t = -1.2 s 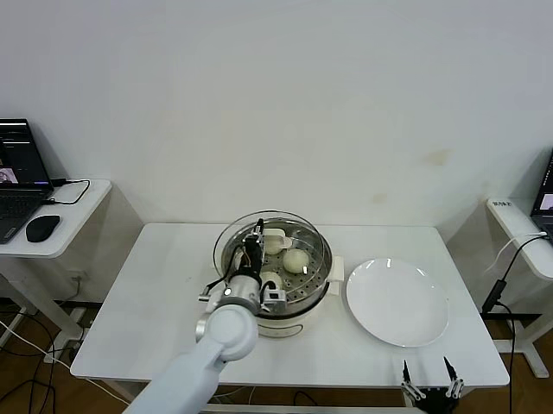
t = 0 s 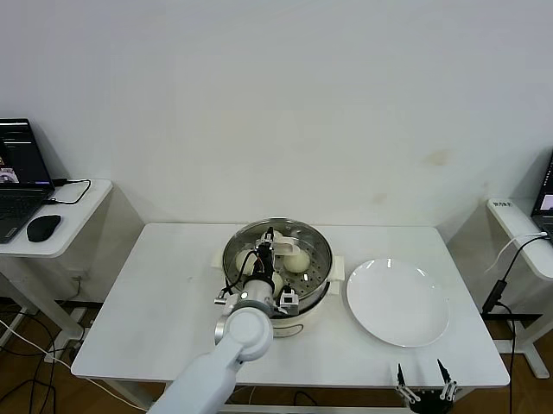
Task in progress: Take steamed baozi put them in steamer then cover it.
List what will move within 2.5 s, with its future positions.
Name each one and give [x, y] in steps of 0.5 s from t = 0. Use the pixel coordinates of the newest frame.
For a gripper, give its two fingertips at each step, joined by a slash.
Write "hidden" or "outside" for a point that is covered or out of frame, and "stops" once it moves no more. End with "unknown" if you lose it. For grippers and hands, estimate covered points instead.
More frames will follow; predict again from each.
robot's left gripper: [271, 227]/[271, 230] [266, 220]/[269, 234] [250, 234]/[267, 260] [203, 280]/[241, 295] [148, 327]/[189, 329] [136, 351]/[176, 348]
robot's right gripper: [437, 361]/[400, 364] [436, 361]/[399, 365] [434, 365]/[397, 368] [429, 361]/[392, 366] [415, 356]/[378, 363] [404, 356]/[368, 364]

